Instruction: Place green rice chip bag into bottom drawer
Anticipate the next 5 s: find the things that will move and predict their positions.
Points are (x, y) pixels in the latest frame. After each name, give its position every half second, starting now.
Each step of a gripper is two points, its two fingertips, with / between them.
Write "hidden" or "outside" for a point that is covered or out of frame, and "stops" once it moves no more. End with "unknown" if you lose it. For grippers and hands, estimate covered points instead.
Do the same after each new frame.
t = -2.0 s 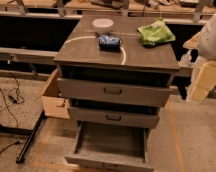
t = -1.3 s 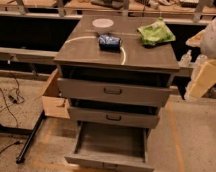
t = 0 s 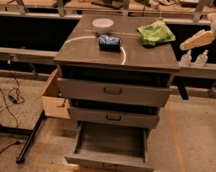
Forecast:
green rice chip bag: (156, 33) (156, 33) (156, 33) (156, 33) (156, 33) (155, 32) (154, 31) (151, 31) (149, 31) (148, 30) (147, 30)
robot gripper: (182, 47)/(208, 16) (178, 48)/(205, 20) (171, 47)/(196, 23) (161, 47)/(183, 26) (151, 46)/(171, 29) (147, 42)/(165, 28) (143, 40)/(157, 28) (144, 38)/(154, 28) (145, 36)/(151, 29) (150, 34)/(153, 30) (154, 32)/(155, 30)

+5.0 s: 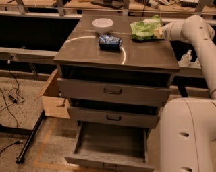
green rice chip bag: (147, 30) (147, 30) (147, 30) (147, 29) (147, 29) (146, 29) (145, 29) (141, 28) (141, 27) (143, 26) (147, 25)
robot gripper: (154, 32)/(155, 30) (156, 30)/(157, 29) (157, 31)/(157, 30) (149, 32)/(155, 28) (144, 33)/(154, 27) (142, 35)/(152, 28) (142, 36)/(149, 30) (145, 35)/(147, 33) (148, 35)/(149, 33) (152, 33)/(153, 32) (158, 30)/(158, 29)

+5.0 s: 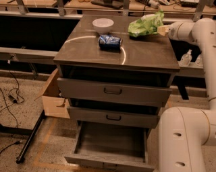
green rice chip bag: (147, 25) (154, 23) (161, 21) (168, 20) (168, 23) (170, 23) (174, 26) (174, 34) (175, 42) (165, 60) (136, 98)
robot gripper: (158, 30)/(158, 29) (167, 24)/(168, 22) (177, 18)/(178, 16) (189, 14)/(190, 12) (190, 14)/(191, 12) (193, 15)/(194, 12) (198, 15)/(199, 13) (203, 23)/(204, 20) (208, 31)/(210, 27) (200, 49)/(201, 45) (164, 86)/(165, 82)

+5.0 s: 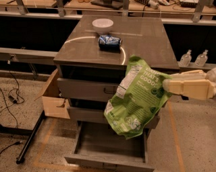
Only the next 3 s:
green rice chip bag: (136, 98) (137, 98) (137, 98) (133, 98) (133, 89) (139, 69) (141, 54)
robot gripper: (164, 86)/(165, 82) (165, 86)/(166, 82) (164, 86)/(166, 82) (157, 90)/(159, 87) (154, 84)/(155, 82) (158, 64)/(159, 61) (158, 46)/(159, 43)

